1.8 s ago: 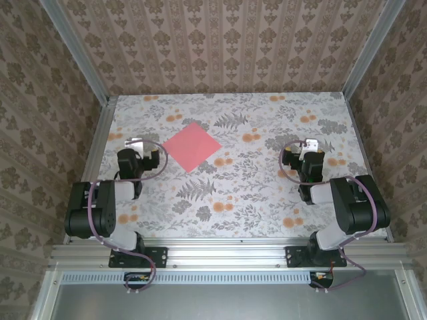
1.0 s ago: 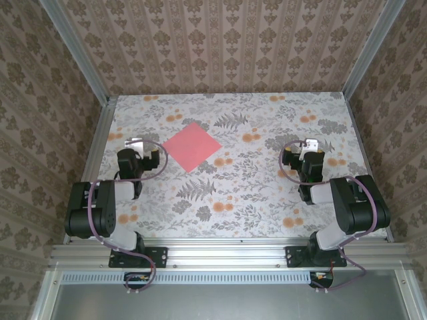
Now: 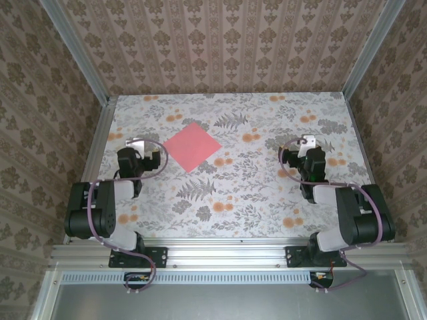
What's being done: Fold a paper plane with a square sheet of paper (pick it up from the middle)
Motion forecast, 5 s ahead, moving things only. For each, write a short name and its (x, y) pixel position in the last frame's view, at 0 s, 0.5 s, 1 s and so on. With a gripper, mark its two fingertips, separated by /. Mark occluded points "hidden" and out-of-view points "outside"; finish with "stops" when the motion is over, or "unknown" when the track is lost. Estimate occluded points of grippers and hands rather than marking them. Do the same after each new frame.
pink square paper sheet: (191, 147) (191, 147) (191, 147) (200, 152) (208, 157) (217, 162) (230, 170) (242, 177) stops
robot's left gripper: (131, 151)/(154, 151) (118, 139)/(143, 135) (112, 168)/(131, 152) (133, 173)/(152, 160) (150, 165)/(171, 157) (165, 169)/(187, 164) (175, 170)/(198, 167) (170, 172)/(192, 167) (170, 172)/(192, 167) stops
robot's right gripper: (284, 146)/(307, 145) (278, 116)/(299, 122) (226, 137)/(243, 141) (197, 139)/(214, 142) (191, 139)/(207, 143) (219, 164)/(238, 166) (240, 175)/(263, 175) (239, 157)/(259, 155) (235, 173)/(255, 171) (234, 175)/(254, 173) (233, 176)/(253, 174)

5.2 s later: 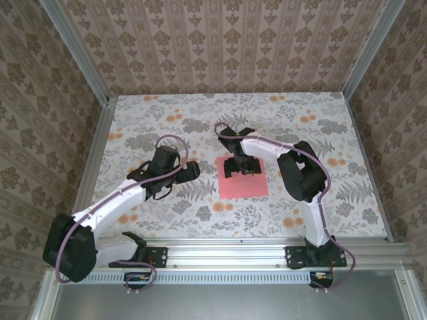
pink square paper sheet: (242, 177) (242, 177) (242, 177) (242, 177) (242, 177) (241, 175) (236, 171) (231, 175) (233, 175) (236, 180) (236, 180)
robot's left gripper: (173, 174)/(195, 169) (173, 175)/(195, 169) (174, 175)/(196, 170) (175, 175)/(196, 170) (175, 175)/(197, 170) (176, 175)/(197, 170) (177, 173)/(198, 168) (184, 171)/(205, 168) (195, 172)/(216, 170) (202, 170)/(216, 168) (204, 170)/(217, 168)
robot's right gripper: (233, 177)/(253, 174) (231, 173)/(252, 171) (231, 176)/(251, 174) (231, 176)/(249, 174) (232, 176)/(248, 174) (234, 175)/(244, 174) (225, 165)/(233, 166) (229, 171)/(238, 174) (237, 171)/(249, 175) (241, 178)/(252, 180) (240, 177)/(251, 180)

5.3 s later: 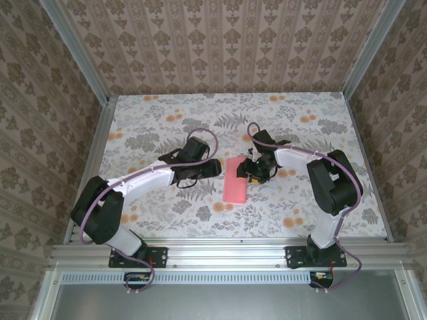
robot's left gripper: (204, 171)/(217, 169) (205, 170)/(218, 168) (206, 170)/(219, 168) (207, 170)/(219, 168) (208, 169)/(221, 167) (209, 170)/(220, 168) (209, 170)/(220, 168) (209, 171)/(220, 169) (210, 171)/(221, 169) (217, 172)/(222, 171) (227, 173)/(229, 173)

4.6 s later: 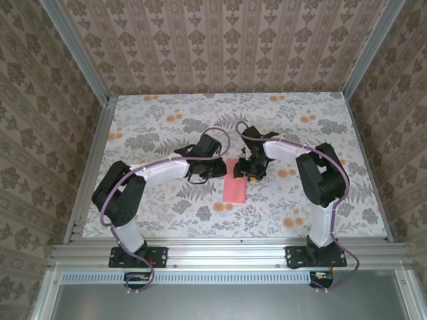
robot's left gripper: (220, 172)/(223, 171) (227, 174)/(229, 174) (227, 178)/(229, 178) stops
robot's right gripper: (237, 179)/(249, 181) (237, 179)/(249, 181) (237, 179)/(249, 181) (237, 174)/(250, 177) (238, 169)/(240, 171) (238, 178)/(241, 179) (240, 180)/(244, 182) (240, 181)/(243, 183) (241, 187)/(244, 188) (241, 192)/(244, 194) (241, 191)/(244, 193)

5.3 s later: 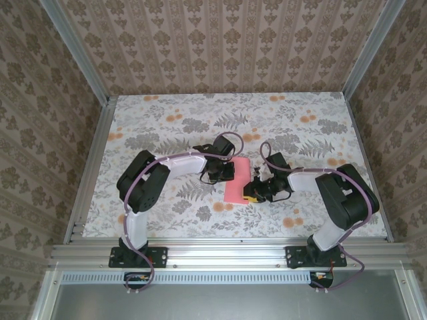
robot's right gripper: (242, 197)/(245, 199) (241, 195)/(244, 197) (241, 201)/(244, 203) (243, 199)/(246, 201) (243, 189)/(247, 191) (244, 186)/(247, 188) (243, 175)/(246, 177) (243, 168)/(246, 170) (241, 168)/(244, 170) (242, 163)/(245, 165) (244, 163)/(247, 165)

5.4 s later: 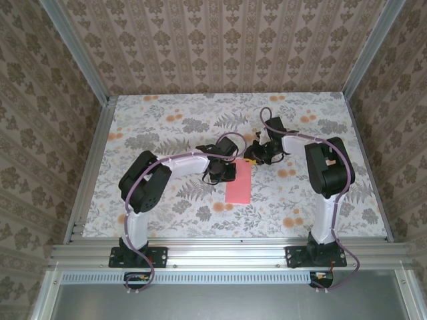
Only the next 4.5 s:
robot's right gripper: (244, 159)/(247, 161) (245, 159)/(248, 161) (247, 158)/(250, 160) (249, 152)/(251, 154) (246, 168)/(249, 171) (246, 171)/(249, 174) (245, 181)/(248, 183) (246, 190)/(249, 193) (244, 193)/(247, 195) (246, 199)/(250, 201)

